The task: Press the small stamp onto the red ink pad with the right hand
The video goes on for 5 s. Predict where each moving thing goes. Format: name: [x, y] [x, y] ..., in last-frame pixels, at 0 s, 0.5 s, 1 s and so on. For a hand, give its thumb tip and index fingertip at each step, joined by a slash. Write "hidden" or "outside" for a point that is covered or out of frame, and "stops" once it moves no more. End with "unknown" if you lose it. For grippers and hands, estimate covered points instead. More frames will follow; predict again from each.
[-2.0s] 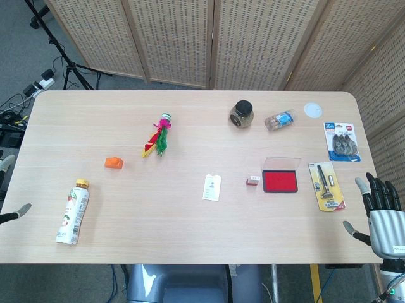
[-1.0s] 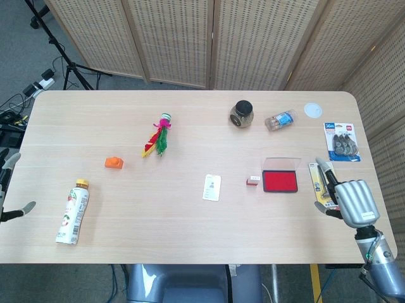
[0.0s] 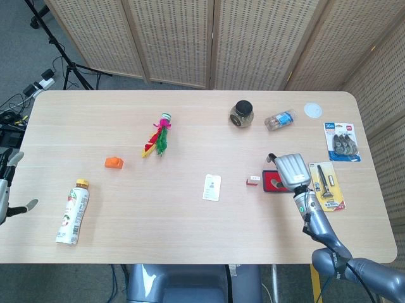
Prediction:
small red and white stamp: [253, 181] [253, 181] [253, 181] [253, 181] [253, 180] [253, 180] [262, 172] [284, 174] [282, 178] stops
right robot hand: [272, 181]/[268, 160] [265, 181]/[261, 165] [258, 184]/[254, 170] [256, 184]/[253, 172] [255, 182]/[252, 173] [254, 179]/[252, 174] [265, 173]/[263, 167] [286, 176]/[284, 170] [284, 180]/[282, 174] stops

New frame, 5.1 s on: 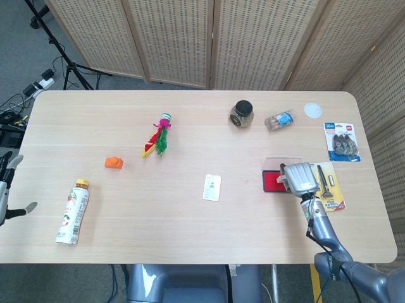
small red and white stamp: [283, 179] [283, 179] [282, 178] [278, 183] [269, 199] [265, 206] stops
left robot hand: [37, 203]/[23, 156] [34, 203]/[20, 156] [34, 203]/[19, 156] [34, 204]/[19, 156] [34, 205]/[20, 157] [35, 205]/[20, 158] [35, 205]/[21, 157] [35, 205]/[20, 157] [35, 205]/[21, 158] [35, 208]/[20, 159] [34, 212]/[18, 163]
right robot hand: [285, 181]/[282, 174] [284, 181]/[282, 174] [284, 180]/[282, 173] [281, 185]/[278, 178] [273, 201]/[269, 194] [269, 208]/[264, 201] [268, 209]/[263, 202] [267, 209]/[263, 202] [268, 211]/[263, 202] [281, 214]/[278, 196] [312, 218]/[315, 178]

